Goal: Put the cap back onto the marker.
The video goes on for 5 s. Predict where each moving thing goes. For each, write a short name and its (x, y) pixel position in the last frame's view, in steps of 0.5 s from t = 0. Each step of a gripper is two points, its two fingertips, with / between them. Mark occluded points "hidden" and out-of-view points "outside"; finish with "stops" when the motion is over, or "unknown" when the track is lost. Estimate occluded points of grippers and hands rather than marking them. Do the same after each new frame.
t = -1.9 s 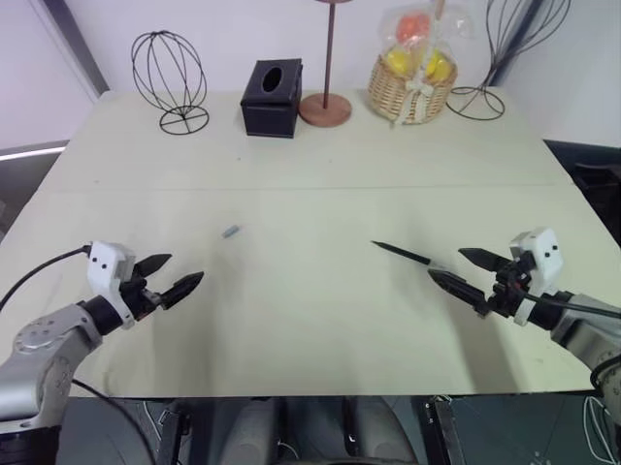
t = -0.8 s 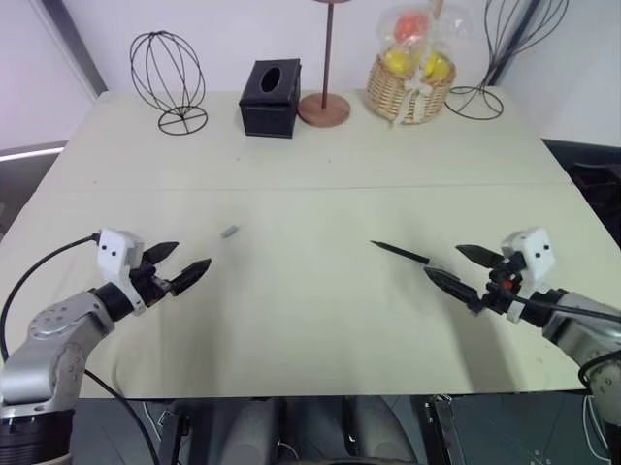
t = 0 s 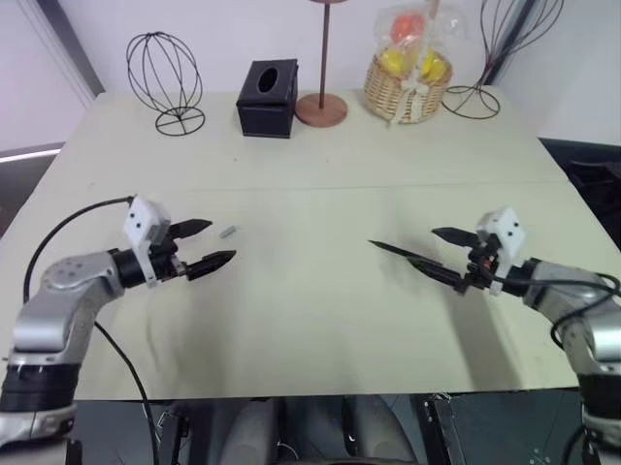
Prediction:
black marker: (408, 255) (408, 255) (408, 255) (407, 254) (402, 243) (380, 239) (389, 242) (393, 240) (395, 239) (414, 233) (395, 249)
small gray marker cap: (230, 232) (230, 232) (230, 232) (230, 232) (230, 232) (230, 232) (230, 232) (229, 229) (229, 229) (271, 202) (297, 245)
left gripper: (213, 223)/(237, 251) (228, 242)/(242, 278) (232, 244)/(247, 278) (233, 243)/(249, 276) (206, 227)/(226, 258) (204, 211)/(225, 236) (218, 216)/(241, 236) (226, 223)/(235, 232) (230, 226)/(234, 231) (273, 200)/(274, 206) (300, 242)/(301, 250)
right gripper: (431, 231)/(406, 258) (405, 232)/(389, 261) (397, 232)/(381, 261) (389, 243)/(383, 254) (381, 234)/(379, 242) (359, 230)/(357, 238) (369, 232)/(366, 240) (372, 230)/(369, 237) (375, 229)/(372, 236) (392, 226)/(390, 233) (373, 242)/(372, 250)

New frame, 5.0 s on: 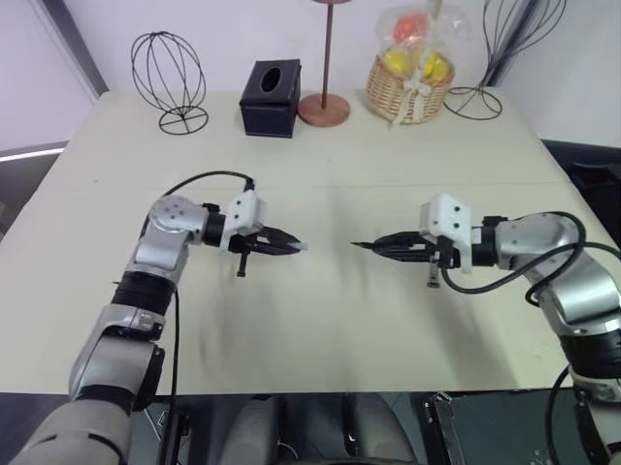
black marker: (395, 249) (376, 258) (375, 257) (372, 258) (373, 258) (372, 257) (372, 259) (371, 261) (374, 260) (380, 256) (393, 253)
small gray marker cap: (297, 245) (311, 251) (323, 245) (321, 245) (316, 246) (323, 252) (327, 254) (330, 255) (336, 254) (346, 250) (363, 247)
left gripper: (300, 242)/(301, 250) (315, 247)/(314, 256) (326, 241)/(326, 251) (324, 241)/(324, 251) (320, 242)/(319, 251) (326, 248)/(326, 257) (330, 250)/(329, 259) (335, 252)/(332, 260) (341, 251)/(339, 259) (350, 246)/(349, 255) (343, 238)/(344, 250)
right gripper: (373, 242)/(372, 250) (356, 250)/(354, 259) (353, 250)/(352, 259) (351, 251)/(350, 260) (352, 250)/(350, 259) (351, 250)/(350, 259) (352, 252)/(351, 261) (352, 254)/(351, 263) (356, 253)/(355, 262) (363, 249)/(362, 258) (379, 246)/(377, 254)

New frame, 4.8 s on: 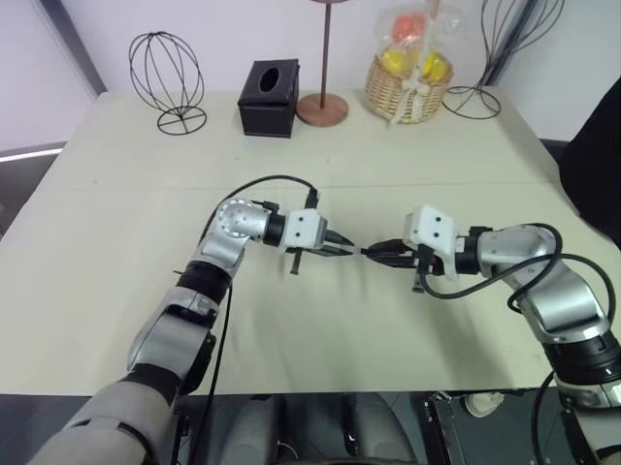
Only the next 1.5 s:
black marker: (382, 254) (409, 252) (436, 251) (475, 254)
small gray marker cap: (350, 249) (381, 243) (412, 237) (458, 236)
left gripper: (355, 245)/(354, 254) (324, 228)/(330, 243) (292, 211)/(306, 232) (253, 201)/(277, 222)
right gripper: (367, 247)/(366, 256) (397, 244)/(394, 252) (426, 241)/(423, 249) (470, 244)/(465, 251)

